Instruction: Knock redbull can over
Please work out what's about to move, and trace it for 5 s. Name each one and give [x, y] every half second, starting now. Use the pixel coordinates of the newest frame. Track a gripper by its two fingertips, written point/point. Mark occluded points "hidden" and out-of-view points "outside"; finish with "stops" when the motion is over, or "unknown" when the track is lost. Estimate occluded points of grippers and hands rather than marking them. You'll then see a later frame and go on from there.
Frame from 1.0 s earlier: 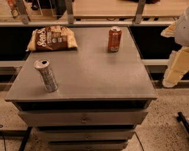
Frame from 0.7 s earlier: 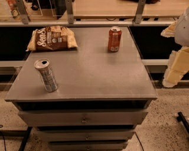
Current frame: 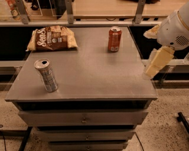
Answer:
silver Red Bull can: [47, 75] [47, 75] [47, 75] [47, 75] [47, 75] [47, 75] [47, 75] [47, 75] [47, 75] [48, 75] [52, 75]
robot gripper with yellow fingers: [145, 78]/[144, 35] [128, 76]/[127, 35] [111, 74]/[110, 35] [95, 74]/[94, 37] [82, 78]/[80, 43] [71, 82]/[68, 47] [62, 85]/[60, 50] [55, 87]/[53, 53] [48, 88]/[46, 55] [43, 81]/[45, 62] [47, 79]/[48, 63]

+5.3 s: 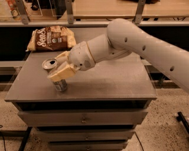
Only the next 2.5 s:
silver Red Bull can: [55, 75] [72, 57] [86, 48] [89, 57] [93, 60] [98, 54]
robot gripper with yellow fingers: [49, 78]/[51, 64] [66, 62]/[66, 49] [80, 53]/[79, 42] [83, 62]/[83, 51] [88, 67]/[87, 56] [93, 61]/[91, 51]

